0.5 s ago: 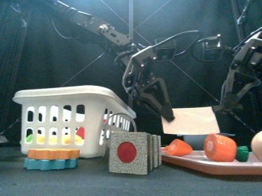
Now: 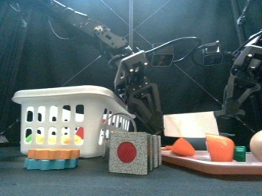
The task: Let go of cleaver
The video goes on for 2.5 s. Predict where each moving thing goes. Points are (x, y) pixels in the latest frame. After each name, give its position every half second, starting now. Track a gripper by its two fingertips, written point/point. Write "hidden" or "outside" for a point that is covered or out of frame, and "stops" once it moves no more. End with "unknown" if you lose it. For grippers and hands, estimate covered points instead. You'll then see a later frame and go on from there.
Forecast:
toy cleaver with dark handle: (196, 123) (199, 121) (212, 111) (223, 129) (230, 143) (226, 152)
orange toy carrot tip piece: (182, 147) (188, 148) (194, 148) (181, 148) (174, 148) (173, 148)
toy carrot piece with green stem: (224, 149) (224, 148) (226, 149) (233, 149) (242, 149) (244, 149)
left gripper: (162, 131)/(157, 135) (166, 90)/(161, 99) (147, 74)/(144, 83) (123, 68)/(121, 78) (113, 64)/(113, 74) (113, 64)/(113, 74)
right gripper: (228, 116)/(224, 113) (230, 112)/(226, 109) (242, 101)/(239, 98) (250, 118)/(246, 115) (254, 133)/(253, 129) (254, 122)/(260, 121)

